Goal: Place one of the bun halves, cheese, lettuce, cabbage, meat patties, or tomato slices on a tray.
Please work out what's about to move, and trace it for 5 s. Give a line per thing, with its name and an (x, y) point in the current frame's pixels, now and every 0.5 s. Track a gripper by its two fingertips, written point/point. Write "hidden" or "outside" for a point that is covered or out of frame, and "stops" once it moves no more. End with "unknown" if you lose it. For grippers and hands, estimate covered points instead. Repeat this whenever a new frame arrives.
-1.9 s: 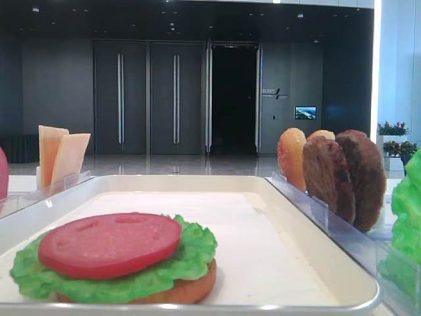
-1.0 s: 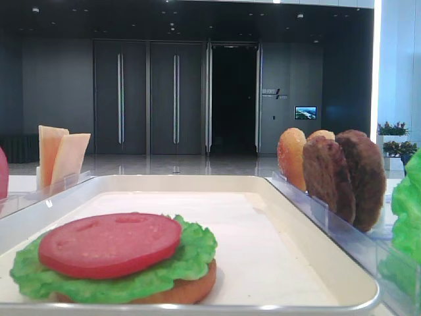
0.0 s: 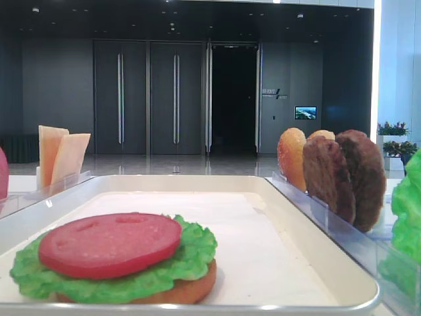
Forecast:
robot's right gripper: outside outside outside outside outside (385, 42)/outside (302, 47)/(361, 64) (289, 103)/(348, 115) (282, 115)/(340, 127) (277, 136)/(334, 146) (297, 153)/(334, 156)

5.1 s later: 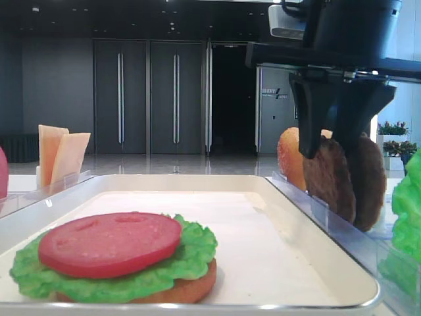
brown meat patty: (329, 182) (328, 151) (323, 112) (281, 90) (192, 89) (102, 88) (82, 160) (80, 195) (89, 201) (98, 220) (102, 230)
robot's right gripper: (306, 153)/(333, 155) (318, 154)/(334, 154) (320, 108)/(336, 110) (283, 32)/(299, 41) outside/(202, 5) (126, 20)/(142, 43) (102, 116)/(119, 136) (105, 137)/(121, 157) (109, 140)/(132, 166) (151, 97)/(193, 133) (271, 50)/(307, 75)

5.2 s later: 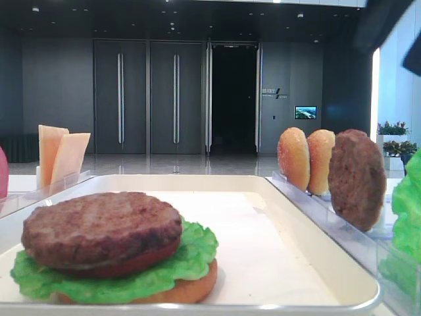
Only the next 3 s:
robot's right gripper: (353, 48)/(390, 65) outside outside outside outside outside outside

